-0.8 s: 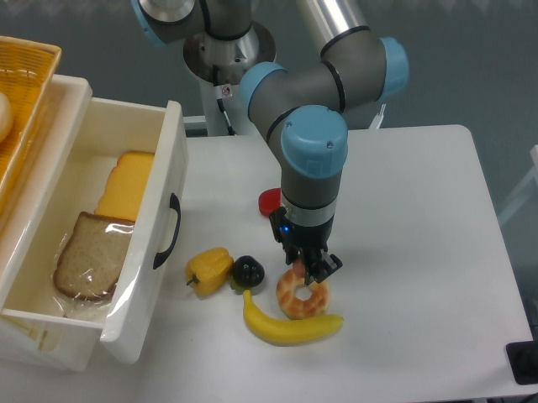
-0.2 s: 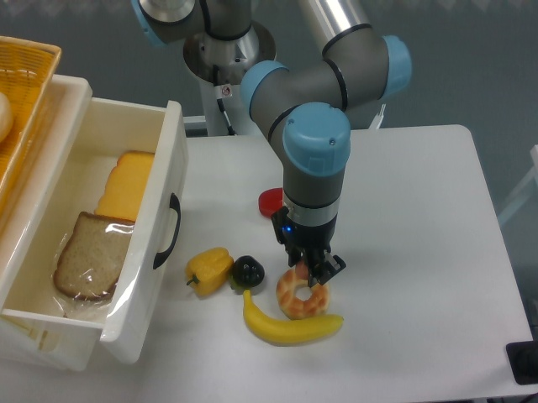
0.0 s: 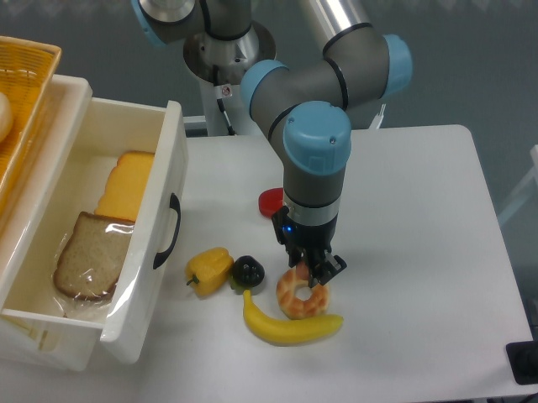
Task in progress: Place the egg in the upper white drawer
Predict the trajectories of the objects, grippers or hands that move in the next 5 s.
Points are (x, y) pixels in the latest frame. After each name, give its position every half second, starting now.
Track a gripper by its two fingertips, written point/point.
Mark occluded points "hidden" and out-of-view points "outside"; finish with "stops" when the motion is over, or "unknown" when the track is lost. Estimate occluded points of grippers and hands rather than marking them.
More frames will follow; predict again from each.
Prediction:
brown egg: (303, 269) (303, 268) (303, 254) (256, 234) (205, 214) (151, 201) (123, 197) (113, 195) (106, 197) (102, 201) (102, 203)
gripper: (310, 279)/(301, 270) (311, 277)/(301, 268) (311, 264)/(299, 257) (285, 247)/(272, 241) (206, 226)/(194, 218) (152, 212)/(143, 203) (114, 208)/(107, 198) (102, 204)/(98, 193) (97, 208)/(93, 196) (92, 213)/(89, 200) (91, 217)/(87, 202)

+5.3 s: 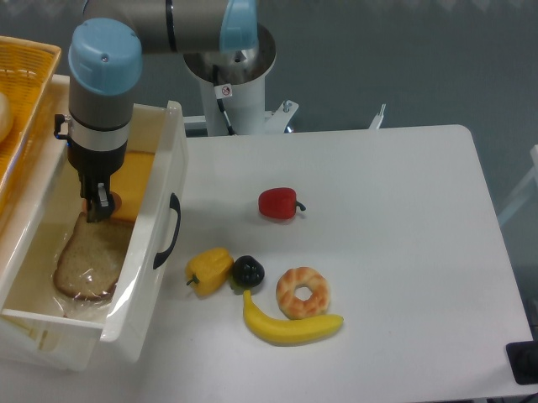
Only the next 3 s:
brown egg: (102, 203) (100, 203) (98, 202) hidden (96, 170) stops
gripper: (93, 217)/(89, 201) (96, 219)/(91, 198) (96, 221)/(89, 193) (97, 221)/(88, 184) (121, 198)/(104, 159) (170, 171)/(131, 139) (209, 187)/(161, 162)

